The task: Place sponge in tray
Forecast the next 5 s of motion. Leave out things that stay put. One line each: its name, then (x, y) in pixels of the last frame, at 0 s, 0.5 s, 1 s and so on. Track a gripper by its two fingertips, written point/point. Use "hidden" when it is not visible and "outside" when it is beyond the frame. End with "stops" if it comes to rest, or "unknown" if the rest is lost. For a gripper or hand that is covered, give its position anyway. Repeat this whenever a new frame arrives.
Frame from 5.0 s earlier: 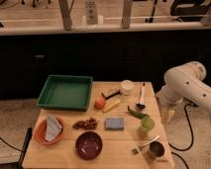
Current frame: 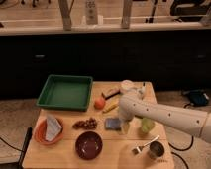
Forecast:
blue sponge: (114, 124) (113, 122) (112, 121) (111, 120) (109, 118) (108, 117) (107, 116) (105, 114) (104, 113) (103, 112) (102, 110)
robot's right gripper: (124, 134)/(118, 114) (123, 135)/(118, 115) (122, 133)/(118, 118) (120, 129)/(119, 122) (119, 121)/(118, 120) (118, 118)/(118, 117) (116, 117)/(116, 114) (115, 115)/(114, 112) (112, 113)/(112, 111) (110, 109)/(109, 108) (108, 107)/(107, 106)

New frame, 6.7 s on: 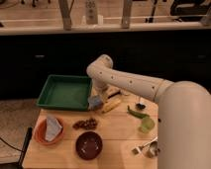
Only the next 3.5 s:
blue sponge: (96, 102) (93, 102) (91, 101) (88, 100) (86, 100) (83, 99) (81, 98) (79, 98)
robot's right gripper: (101, 98)/(100, 97) (95, 94)/(94, 93) (88, 92)/(88, 91) (87, 93)/(86, 92) (86, 93)/(85, 92) (84, 93)/(83, 92) (84, 93)/(82, 92) (83, 93)/(82, 92)

